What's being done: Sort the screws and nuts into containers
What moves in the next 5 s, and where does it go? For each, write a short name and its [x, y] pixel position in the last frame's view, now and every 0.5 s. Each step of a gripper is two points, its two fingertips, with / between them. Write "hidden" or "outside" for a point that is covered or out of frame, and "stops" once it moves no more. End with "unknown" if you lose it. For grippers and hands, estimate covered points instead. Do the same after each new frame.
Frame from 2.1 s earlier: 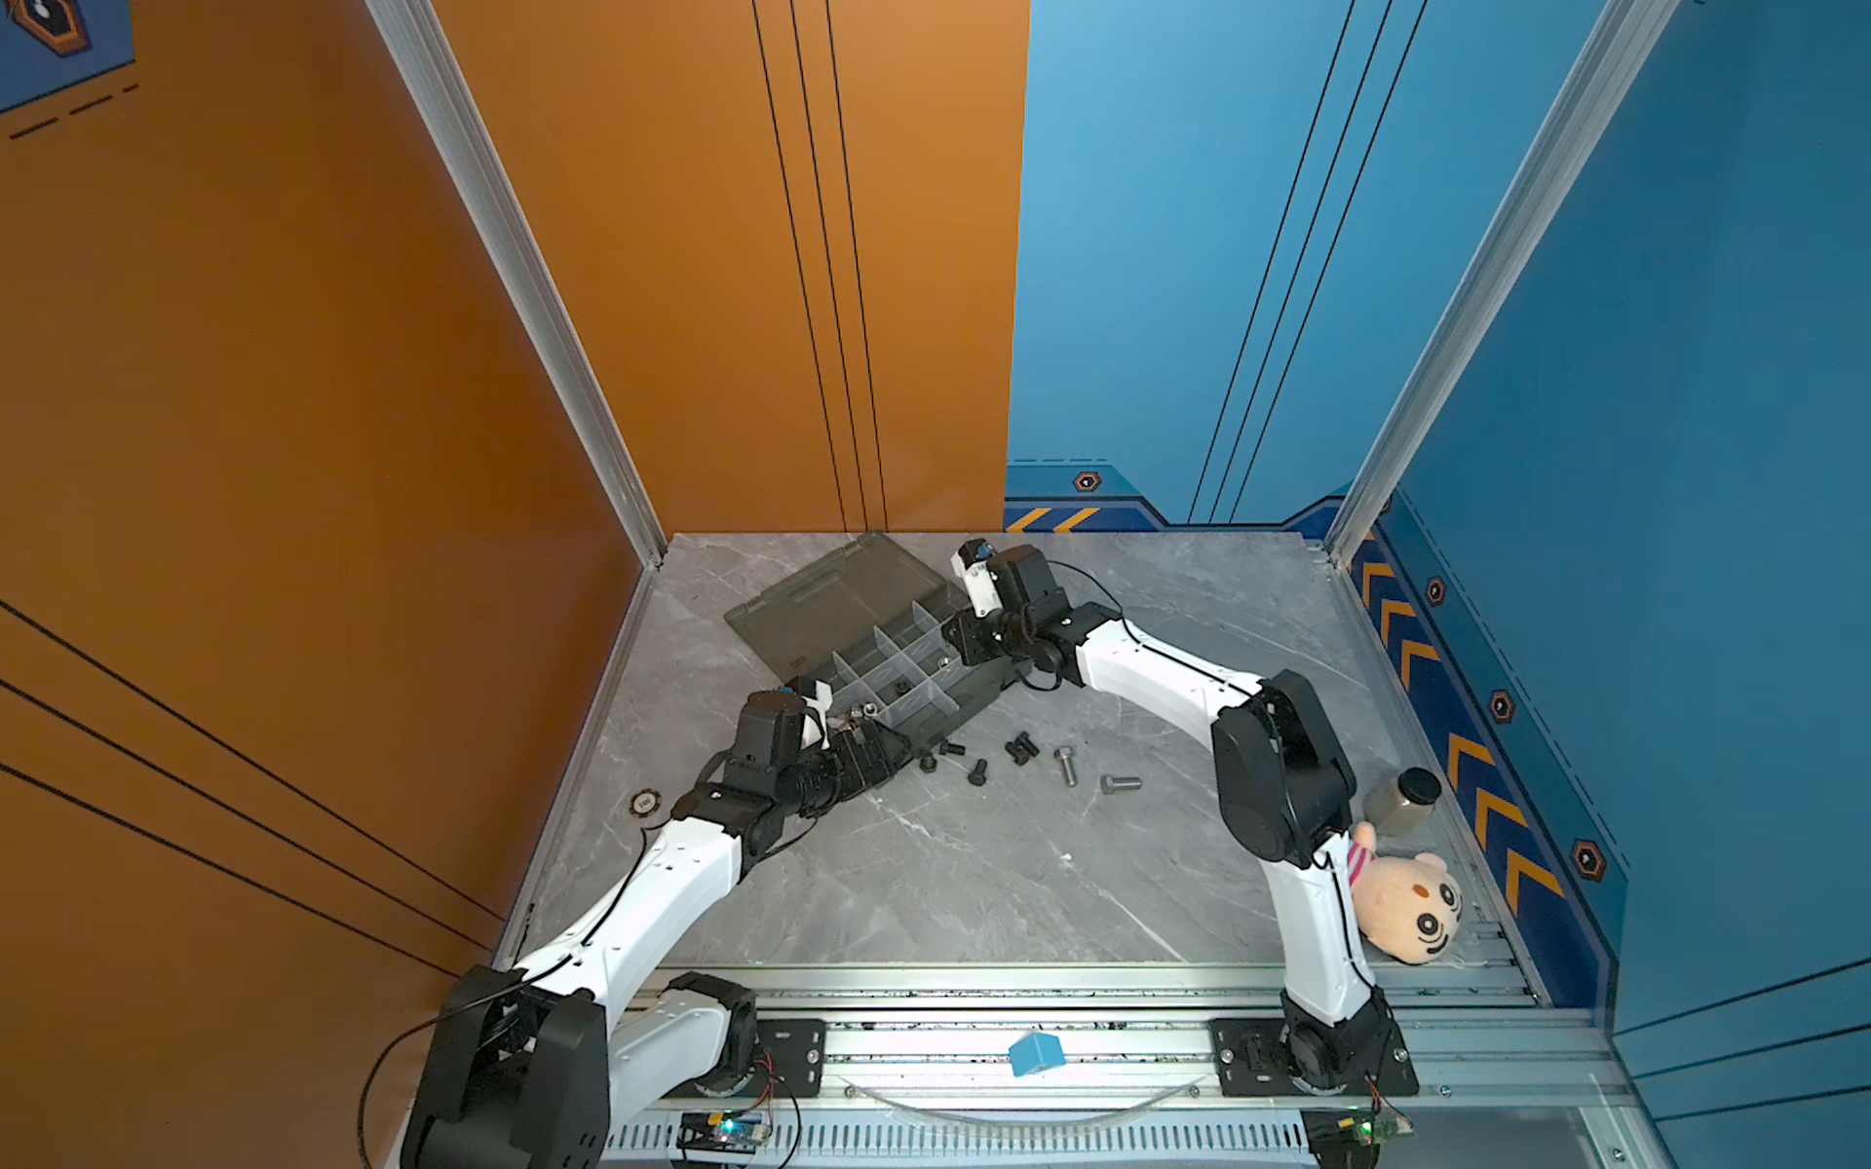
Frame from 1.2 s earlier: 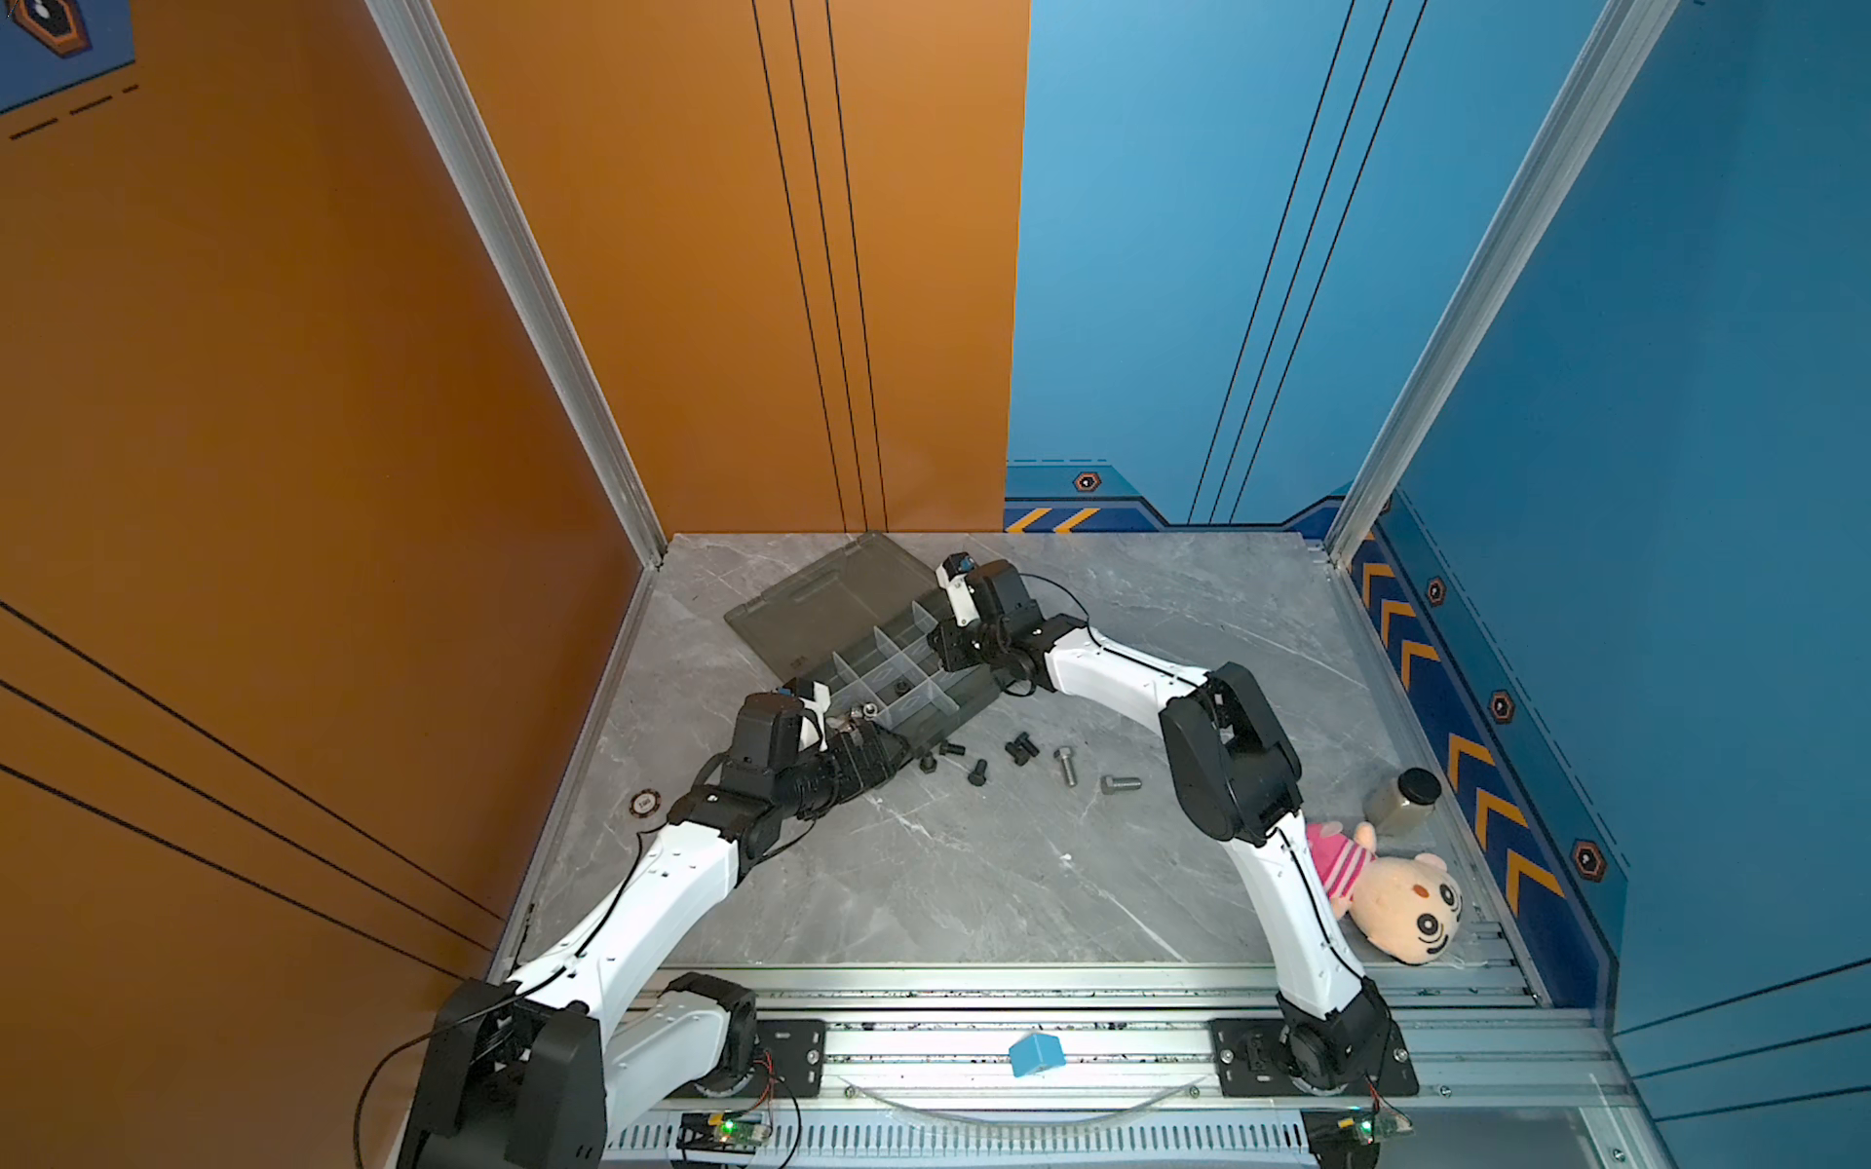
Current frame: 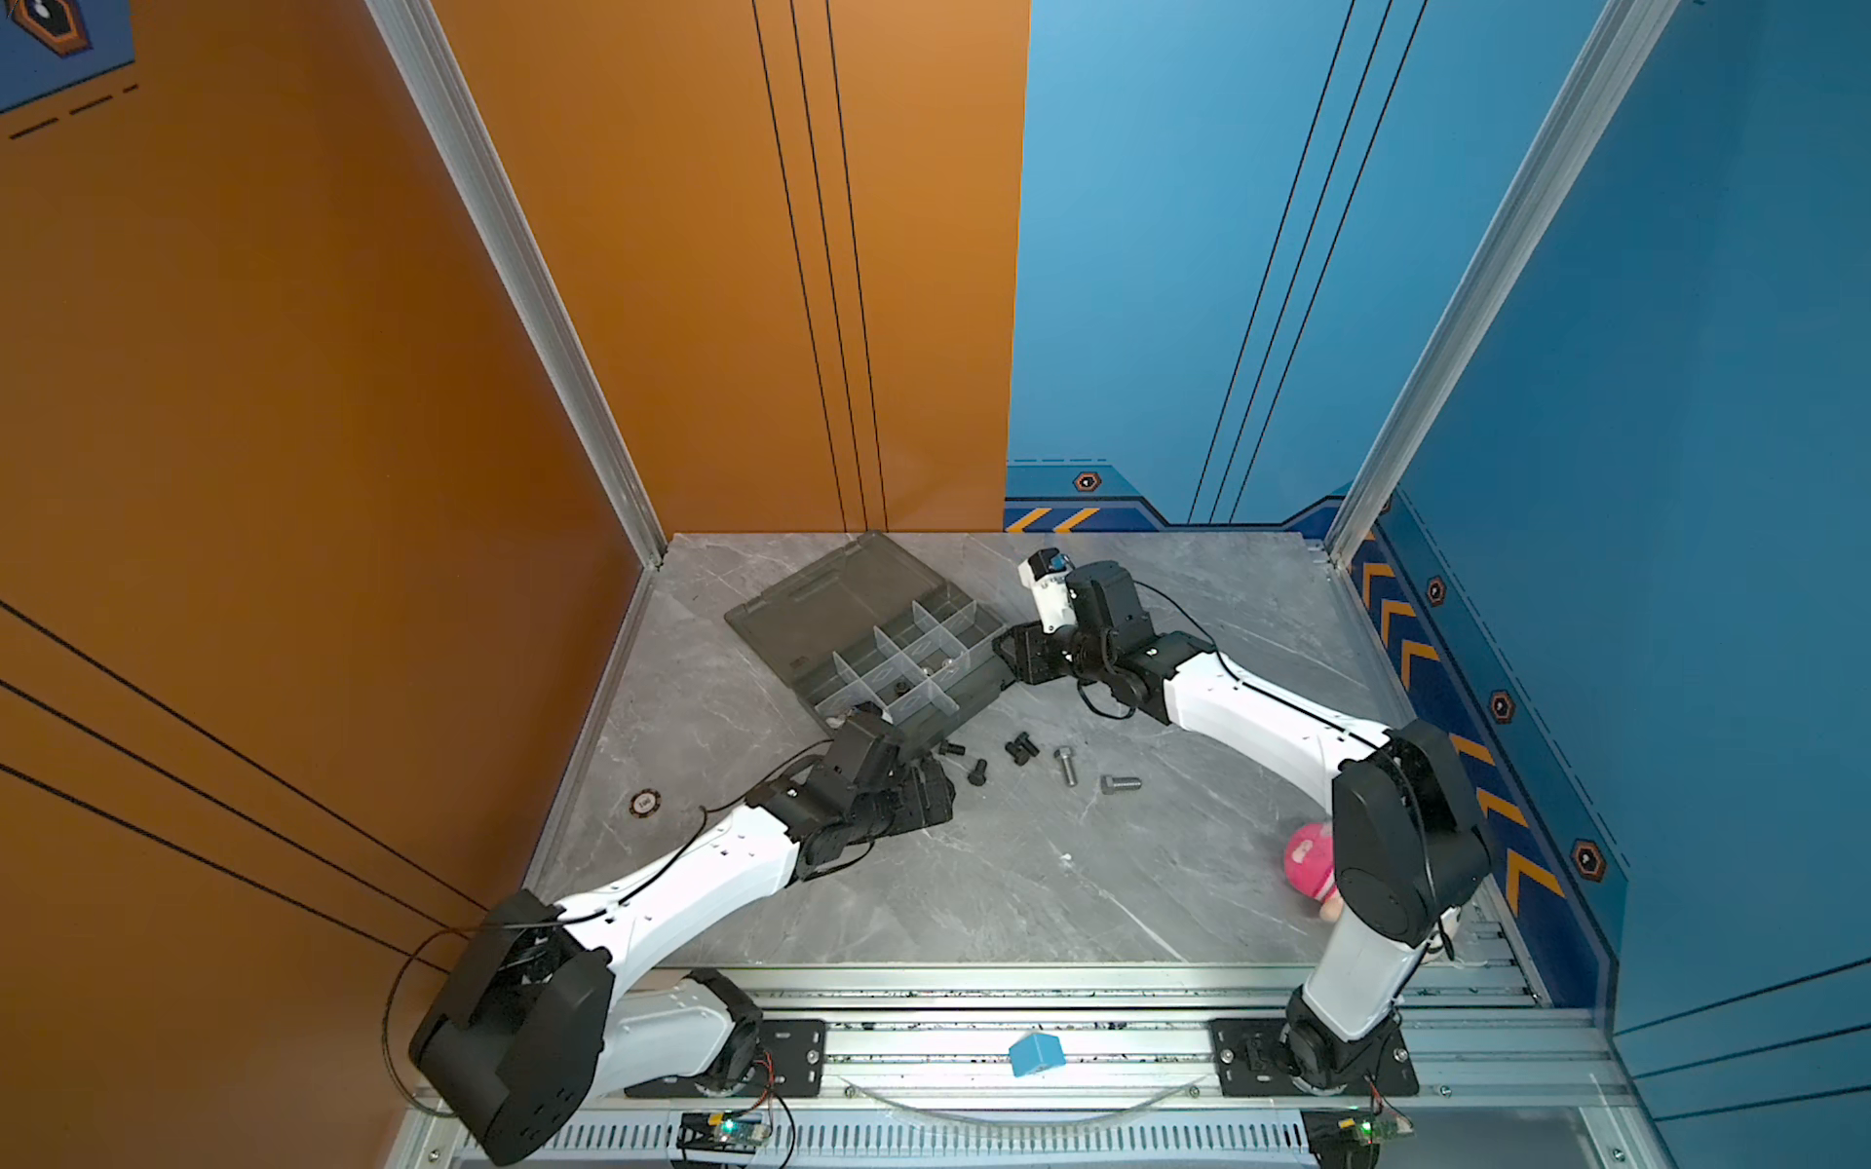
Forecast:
robot's left gripper: [888, 808]/[953, 791] [891, 795]/[956, 778] [856, 795]/[911, 769] [847, 803]/[900, 773] [849, 807]/[901, 776] [849, 806]/[901, 775] [851, 802]/[902, 771] [851, 800]/[903, 770] [851, 800]/[902, 770] [844, 794]/[894, 763] [841, 790]/[890, 758]
robot's right gripper: [994, 646]/[1018, 640] [1003, 739]/[1026, 731] [945, 755]/[967, 745] [932, 777]/[951, 771] [928, 777]/[944, 772] [922, 768]/[936, 763] [918, 763]/[932, 759] [918, 756]/[928, 753] [925, 756]/[930, 754] [912, 727]/[917, 725] [877, 713]/[882, 711]

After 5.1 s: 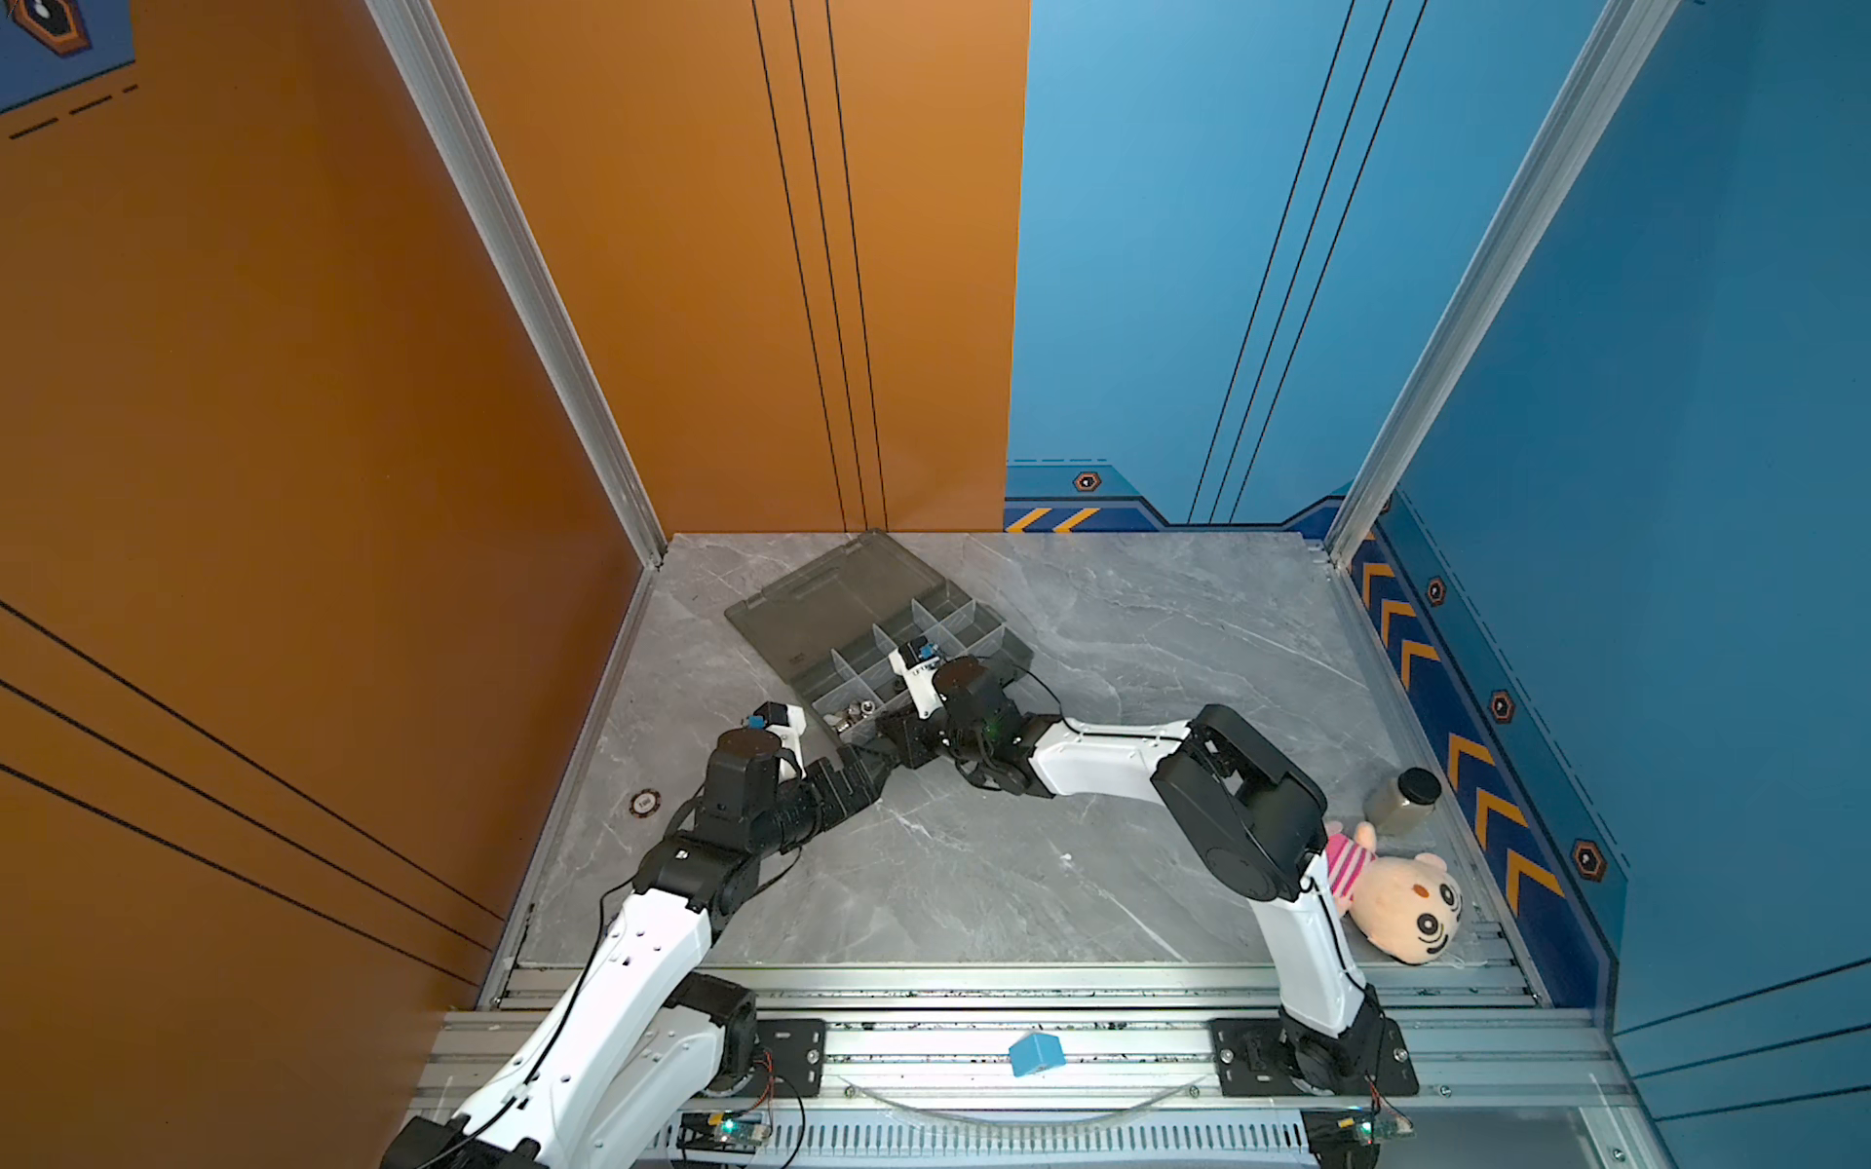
robot's right gripper: [880, 722]/[885, 720] [878, 729]/[892, 722] [910, 701]/[933, 692] [967, 748]/[998, 744] [978, 754]/[1014, 757] [971, 773]/[1007, 776] [962, 775]/[997, 778] [968, 776]/[987, 778] [970, 777]/[983, 777] [939, 745]/[952, 740] [886, 722]/[897, 714]

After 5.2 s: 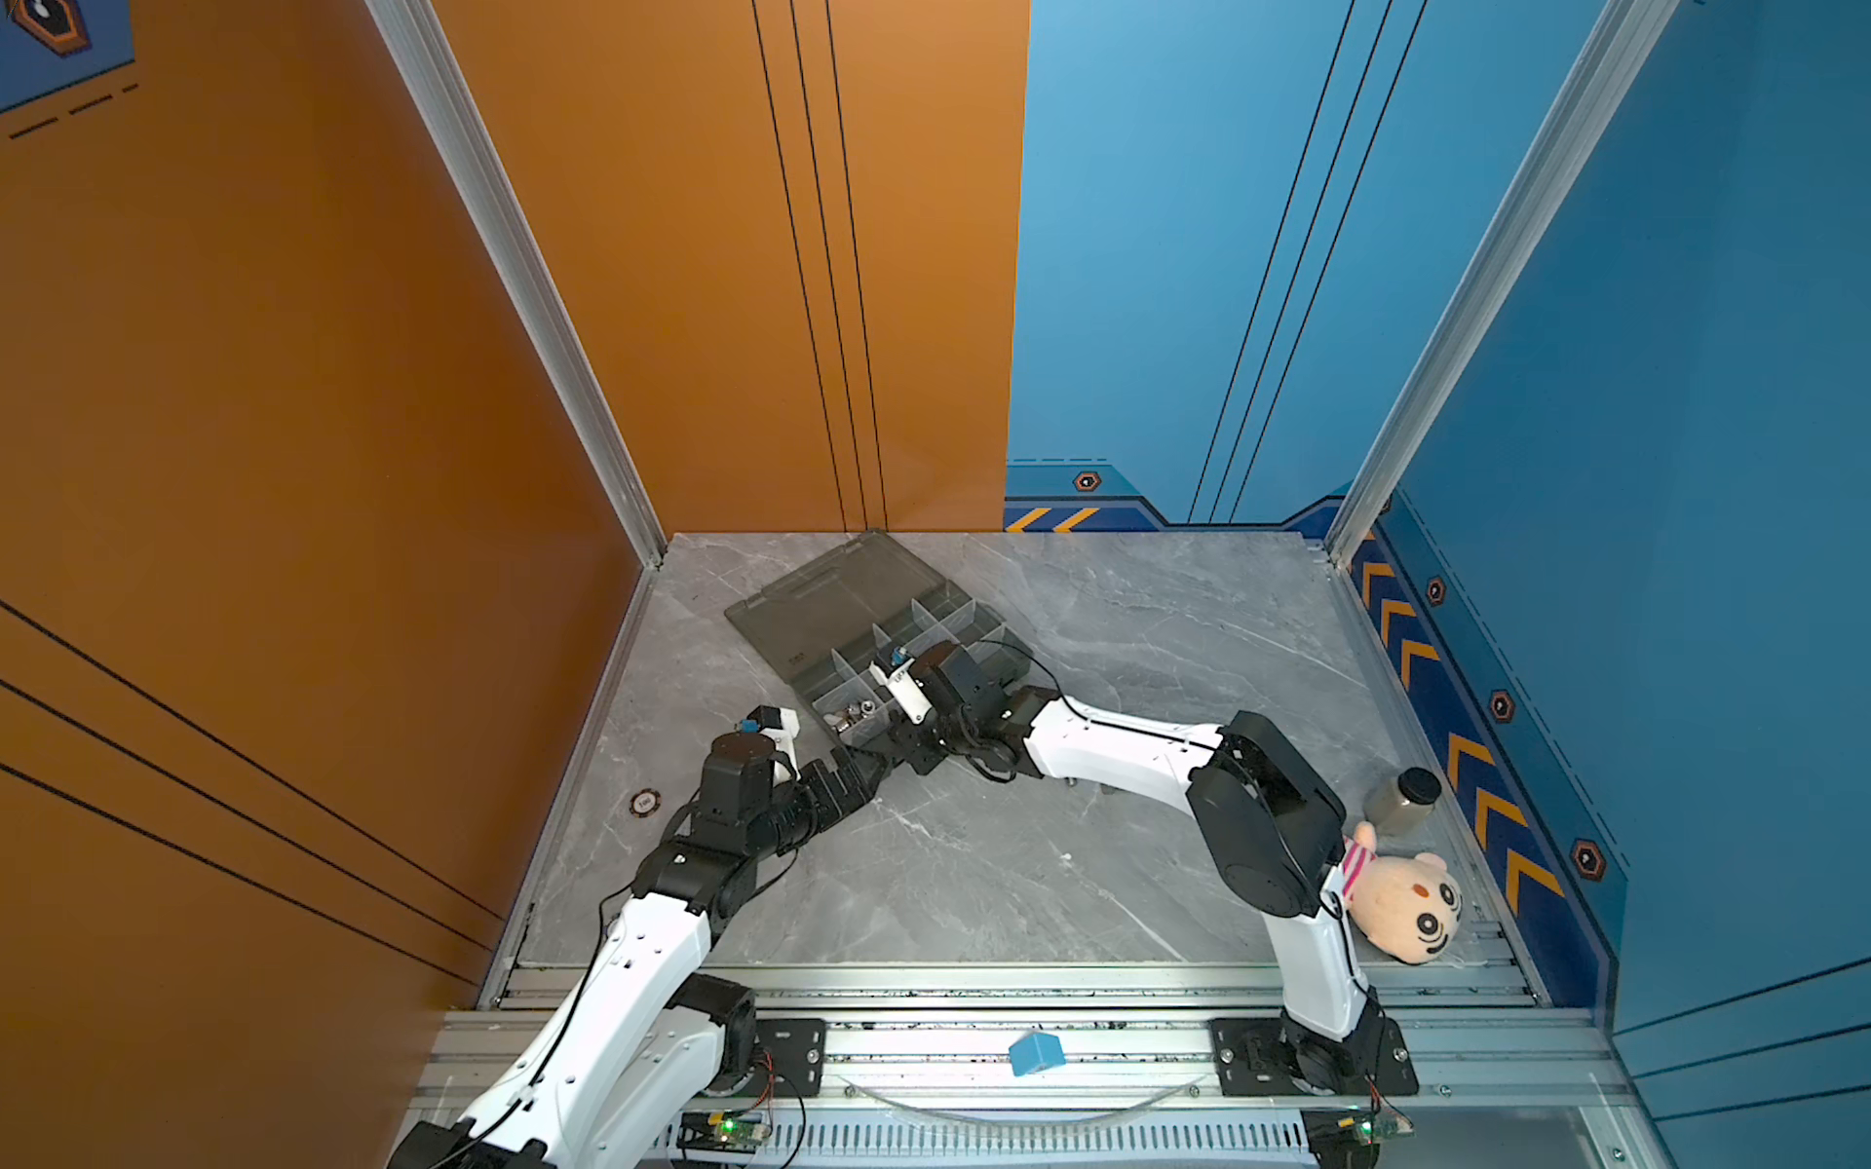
robot's right gripper: [893, 733]/[903, 725] [890, 735]/[902, 725] [903, 737]/[925, 719] [956, 748]/[977, 730] [950, 758]/[968, 738] [940, 750]/[958, 731] [940, 765]/[958, 748] [931, 769]/[948, 753] [935, 765]/[948, 754] [942, 762]/[947, 758] [946, 750]/[950, 746]

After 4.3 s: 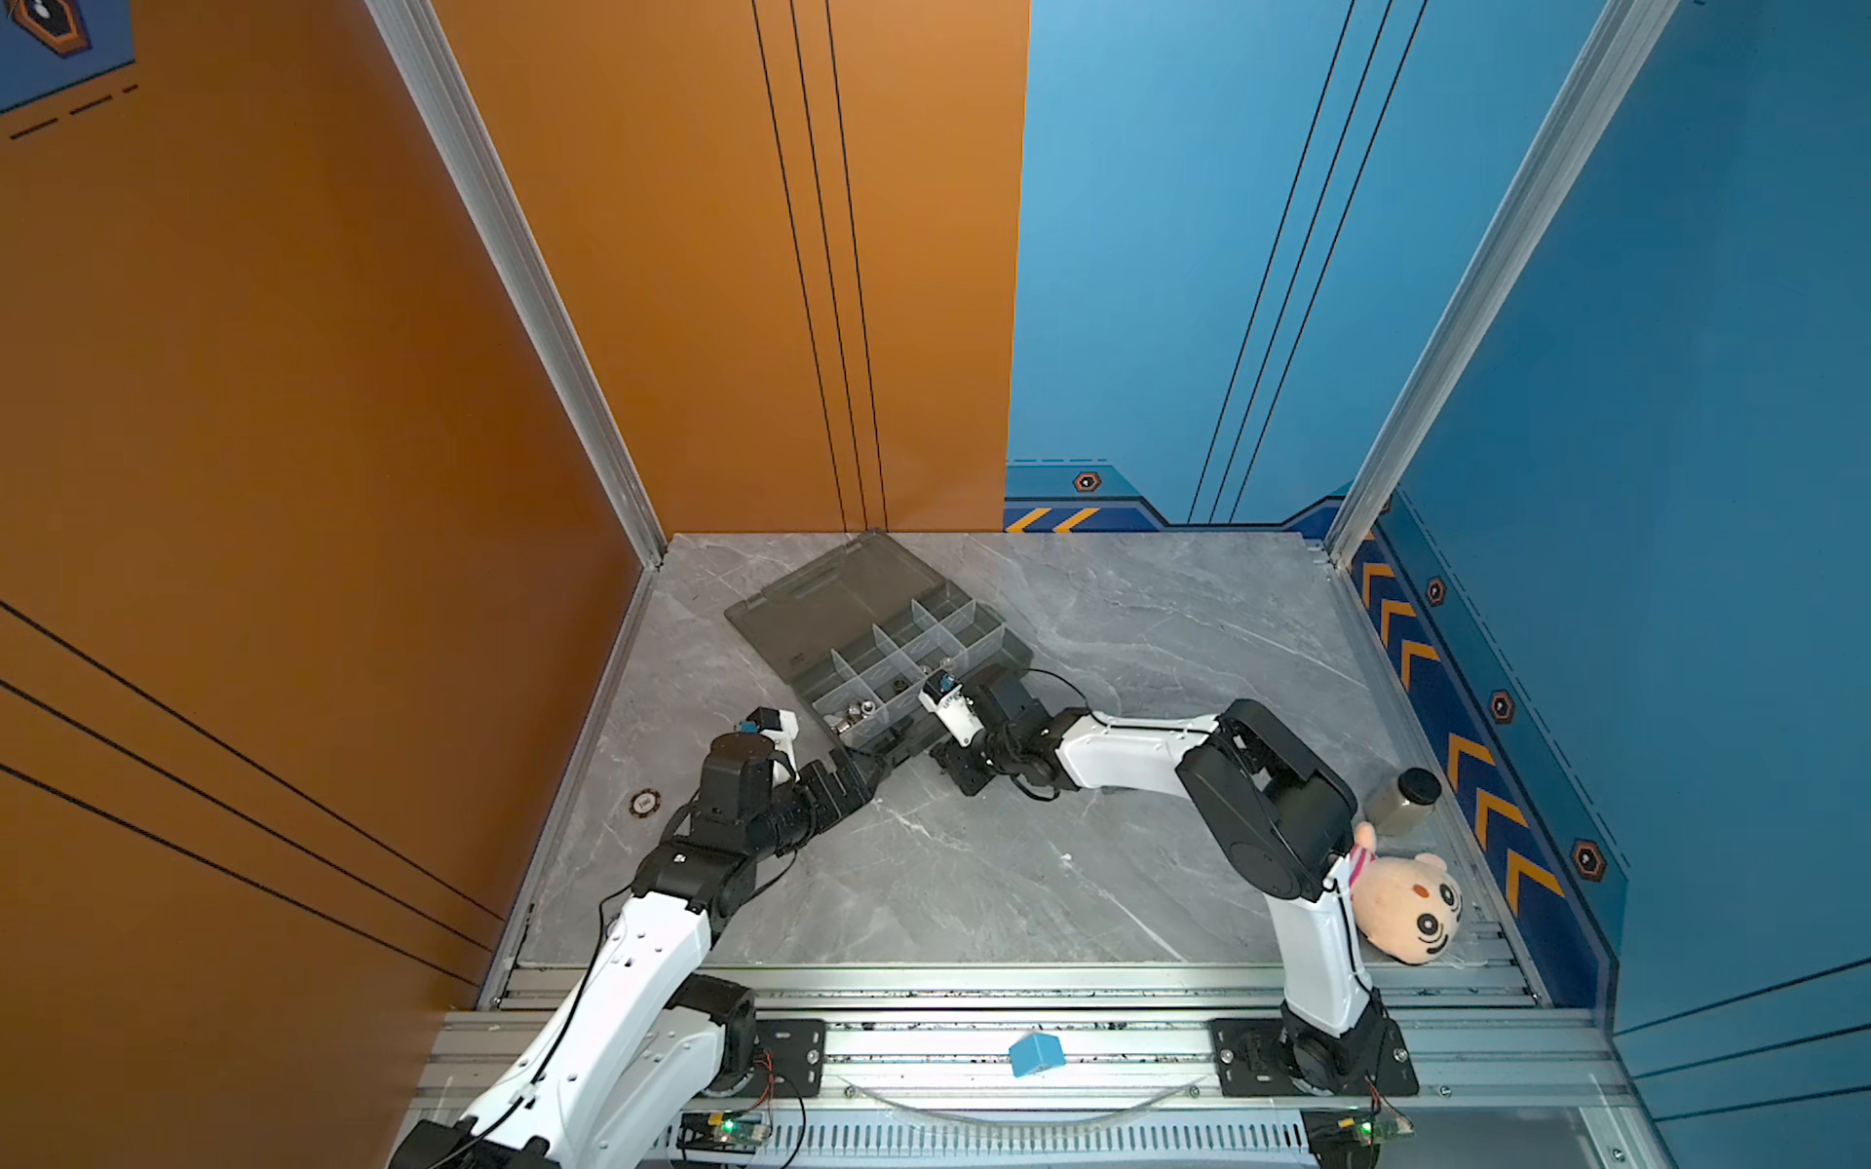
black bolt: hidden [947, 754] hidden hidden hidden hidden [909, 731] stops
robot's right gripper: [942, 760]/[946, 757] [951, 768]/[956, 765] [916, 699]/[920, 695] [914, 716]/[919, 712] [912, 715]/[926, 704] [927, 703]/[948, 688] [1008, 727]/[1033, 716] [1017, 759]/[1041, 751] stops

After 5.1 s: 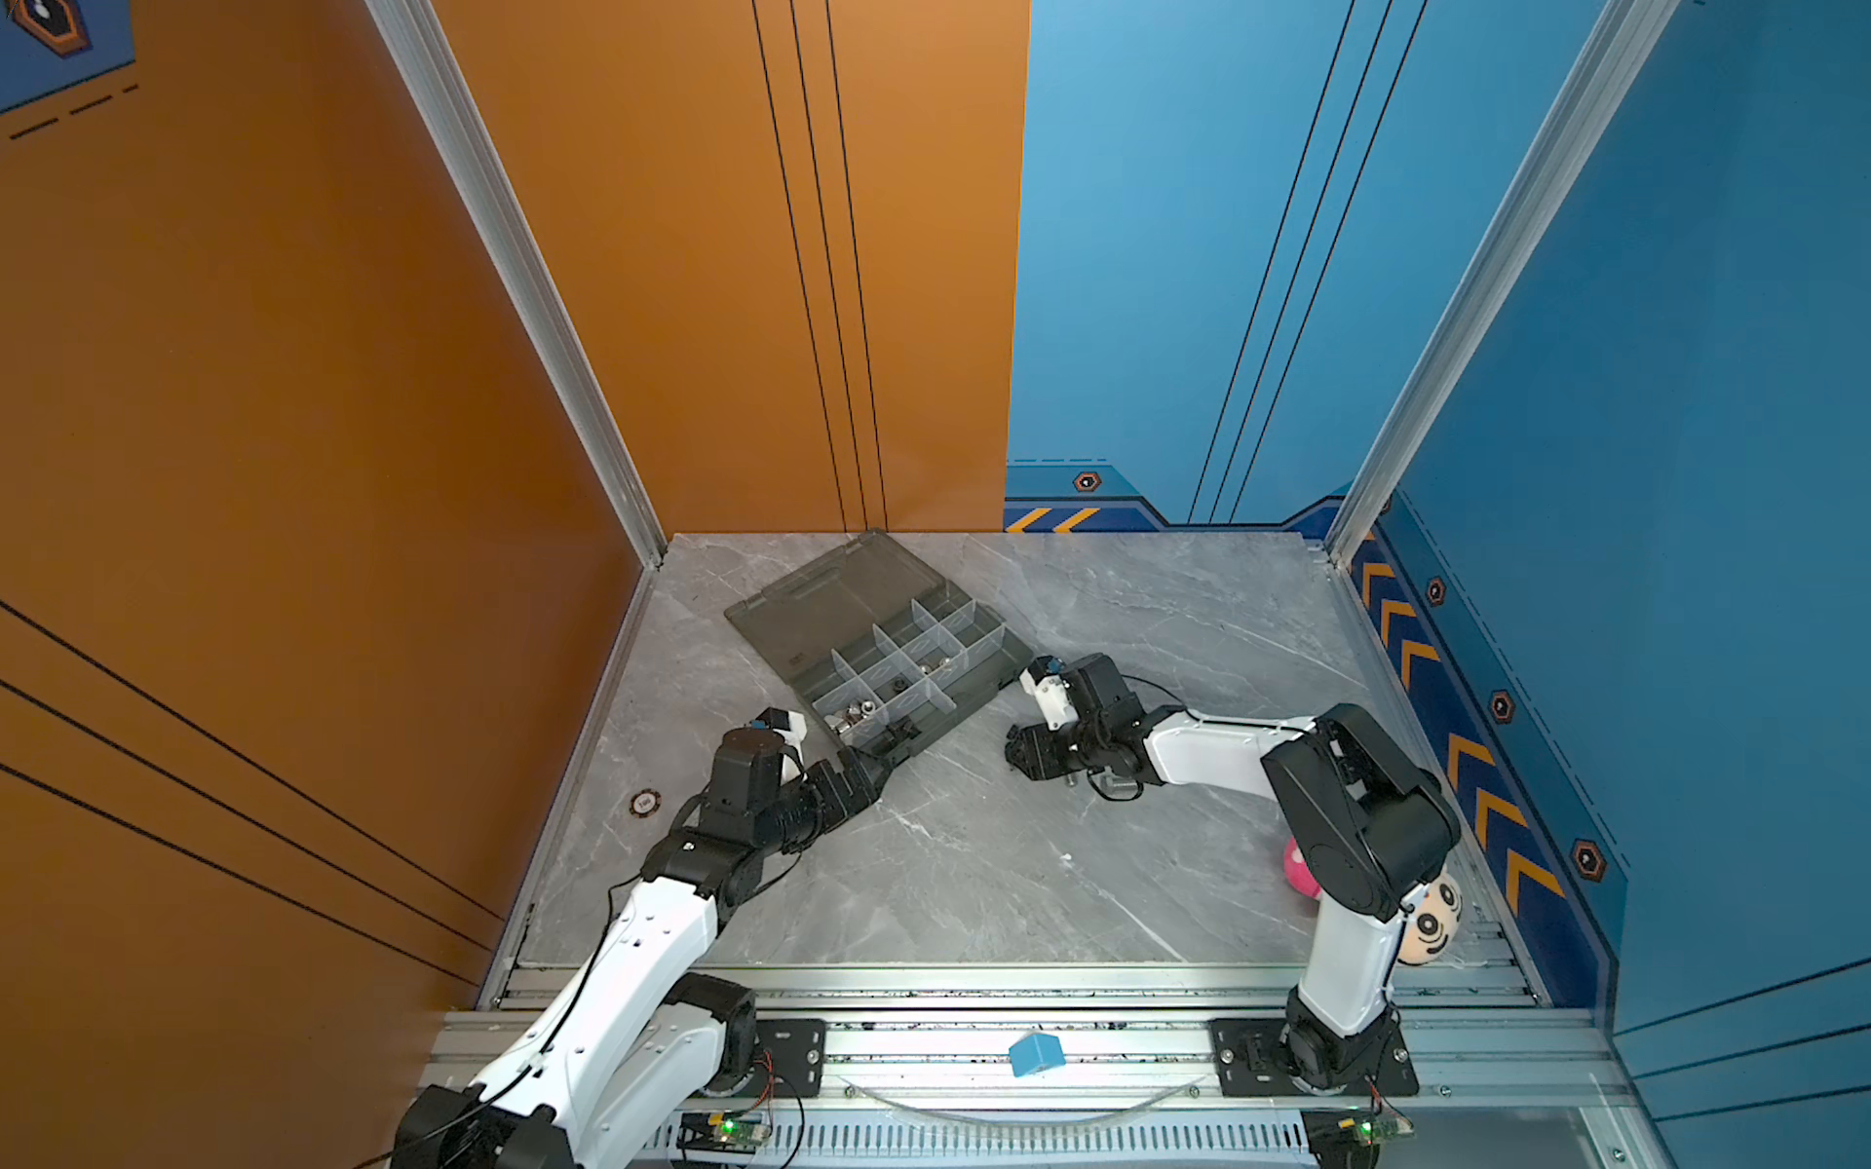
black bolt: hidden hidden hidden [991, 731] [935, 710] hidden hidden hidden hidden [927, 716] [927, 716]
robot's right gripper: [1008, 758]/[1031, 752] [1008, 759]/[1027, 753] [1014, 763]/[1023, 759] [1002, 752]/[1011, 748] [930, 703]/[939, 698] [916, 720]/[926, 715] [915, 712]/[927, 706] [910, 709]/[928, 700] [941, 708]/[964, 695] [1013, 718]/[1038, 709] [1009, 733]/[1032, 724]

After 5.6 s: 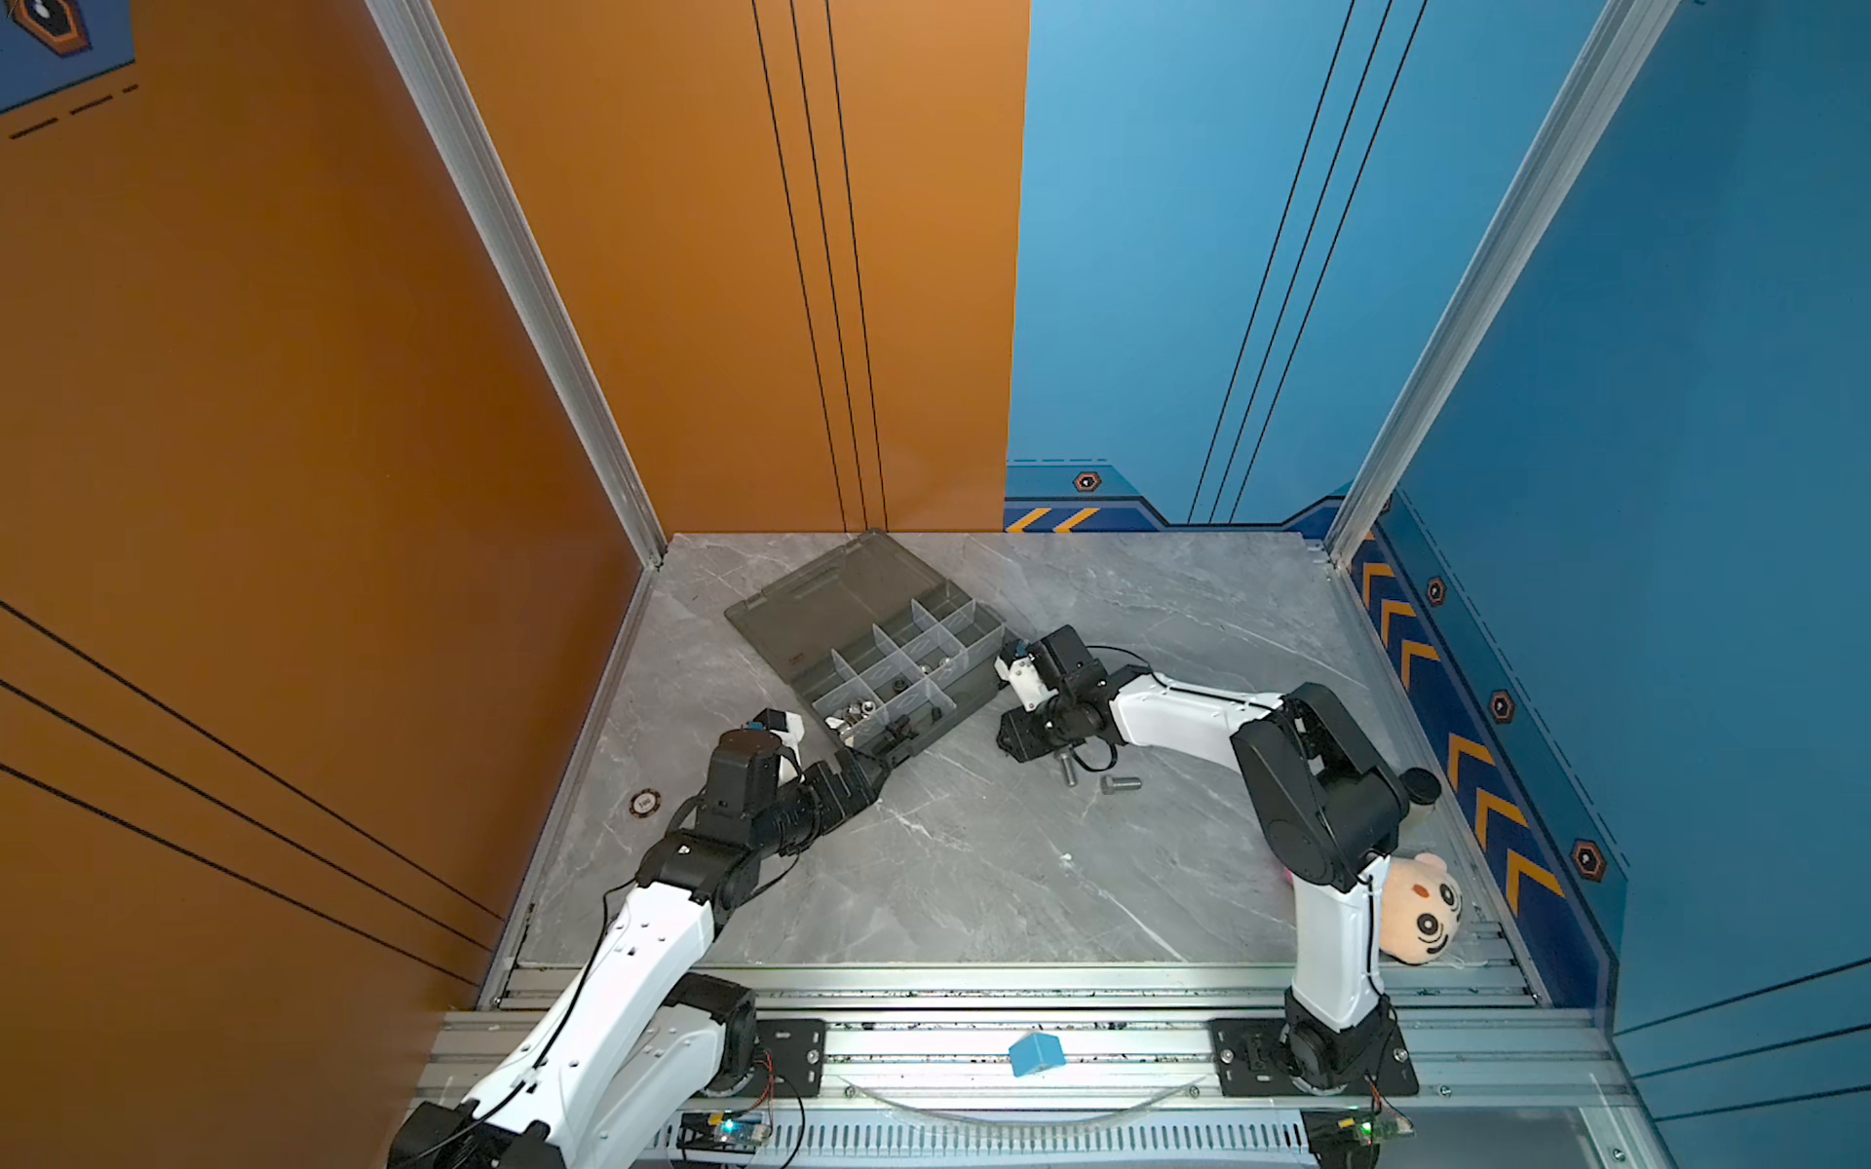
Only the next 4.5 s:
robot's right gripper: [1000, 743]/[1023, 733] [994, 738]/[1014, 730] [996, 739]/[1013, 732] [1001, 742]/[1011, 737] [977, 724]/[987, 719] [894, 692]/[903, 684] [895, 709]/[905, 701] [900, 708]/[914, 698] [898, 702]/[919, 687] [952, 682]/[980, 668]

